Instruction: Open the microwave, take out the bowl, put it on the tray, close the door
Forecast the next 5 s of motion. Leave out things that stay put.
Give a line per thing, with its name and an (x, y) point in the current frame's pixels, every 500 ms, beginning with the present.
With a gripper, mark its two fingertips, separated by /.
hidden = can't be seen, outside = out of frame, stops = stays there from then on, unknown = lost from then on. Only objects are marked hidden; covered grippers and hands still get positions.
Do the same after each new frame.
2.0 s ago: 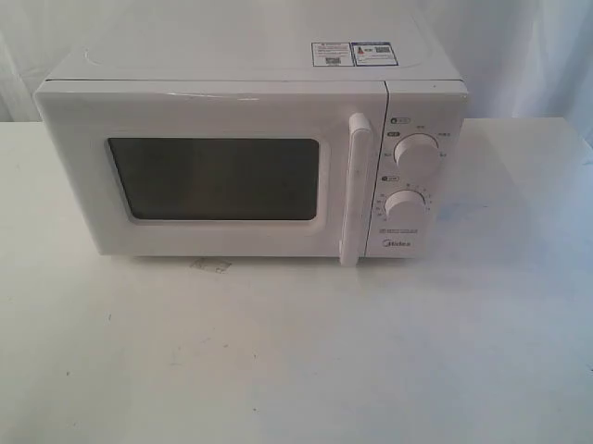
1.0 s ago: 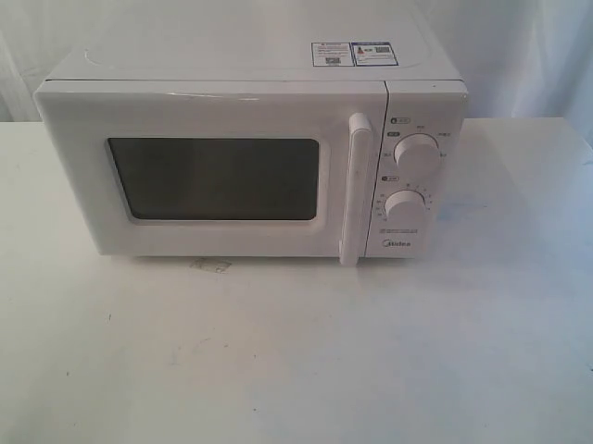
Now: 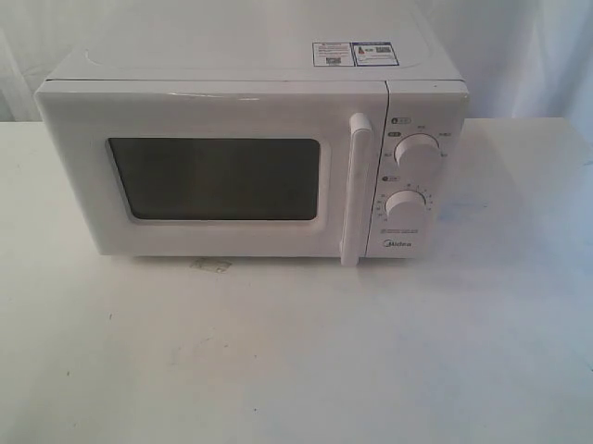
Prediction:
robot's right gripper: outside outside (506, 182)/(507, 182) (482, 208)/(483, 208) (469, 169)/(471, 169) (422, 161)/(465, 147) (416, 178)/(443, 159) (411, 200)/(428, 165) (420, 180)/(448, 143) (396, 187)/(424, 153) (384, 171)/(408, 149)

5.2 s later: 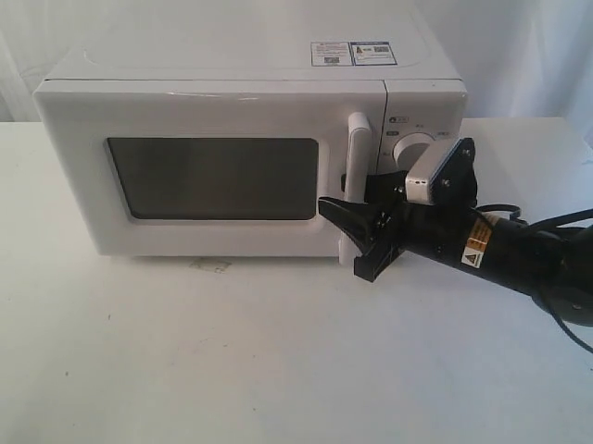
white microwave door: (218, 167) (218, 167) (218, 167) (218, 167) (218, 167) (214, 190) (212, 207) (208, 215) (202, 224) stops
robot's right gripper: (385, 168)/(408, 147) (387, 168)/(408, 150) (399, 164)/(410, 155) (397, 165)/(408, 156) (396, 167)/(408, 159) (381, 195)/(390, 185) (355, 241)/(360, 230) (348, 279)/(365, 235) (366, 295)/(384, 241) (463, 236)/(466, 233) (453, 213)/(453, 213)

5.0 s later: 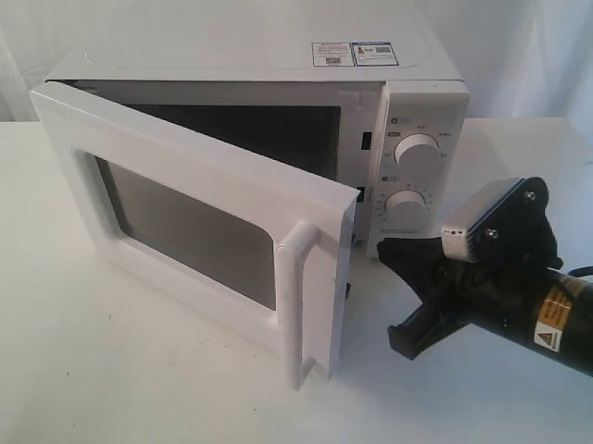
white microwave door: (201, 226) (201, 226) (183, 246) (165, 263) (150, 273) (135, 282) (135, 282) (133, 283) (97, 284) (57, 283) (52, 280)
robot's right gripper: (453, 213)/(453, 213) (402, 225)/(402, 225) (359, 261)/(359, 261) (336, 296)/(336, 296) (309, 327)/(309, 327) (292, 352)/(292, 352) (312, 335)/(312, 335) (306, 301)/(306, 301) (240, 352)/(240, 352) (263, 326)/(264, 325) (242, 188)/(283, 175)

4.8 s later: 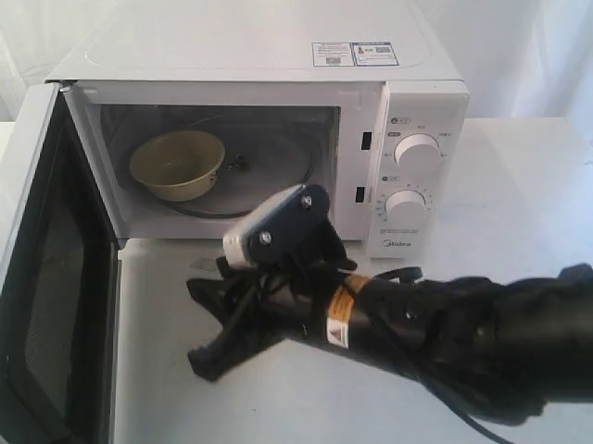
cream bowl: (177, 166) (177, 166) (177, 166) (177, 166) (176, 165) (168, 161) (161, 157) (157, 154) (158, 161) (185, 194) (230, 234)
robot's right gripper: (258, 238)/(284, 219) (254, 133)/(286, 157) (249, 123)/(276, 152) (250, 116)/(277, 143) (244, 124)/(270, 147) (255, 134)/(259, 137) (257, 137)/(259, 139) (261, 115)/(263, 116) (270, 130)/(273, 131) (294, 164)/(297, 165) (345, 201)/(348, 201)

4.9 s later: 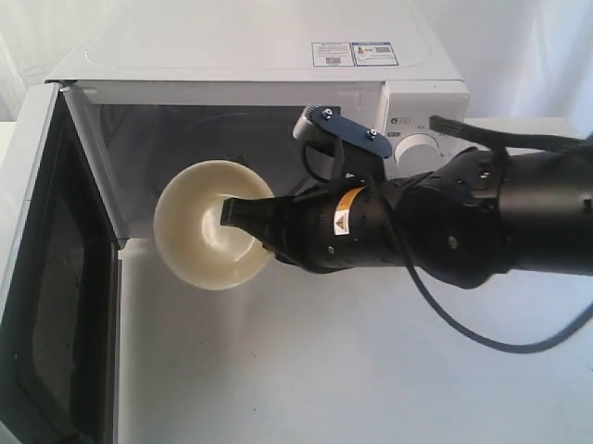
cream bowl: (215, 225) (292, 272) (357, 292) (400, 300) (410, 288) (409, 282) (408, 286) stops
robot's right gripper: (333, 192)/(335, 193) (414, 233)/(417, 233) (501, 262)/(504, 262) (533, 273)/(535, 274) (527, 275)/(530, 276) (523, 271)/(526, 272) (519, 267)/(525, 270) (508, 258)/(538, 275) (521, 222)/(560, 240) (555, 171)/(585, 181) (532, 229)/(567, 238)

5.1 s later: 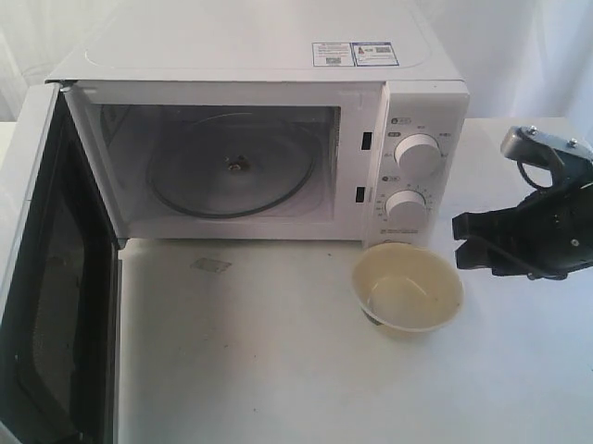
cream bowl: (408, 288) (408, 290) (411, 292) (423, 292) (439, 289) stops
robot's right gripper: (530, 233)/(566, 242) (504, 264)/(530, 272) (515, 259)/(519, 261) (532, 264)/(536, 265) (549, 266)/(552, 267) (544, 259)/(563, 265) (537, 246)/(567, 258) (556, 190)/(588, 202) (582, 159)/(588, 161) outside outside

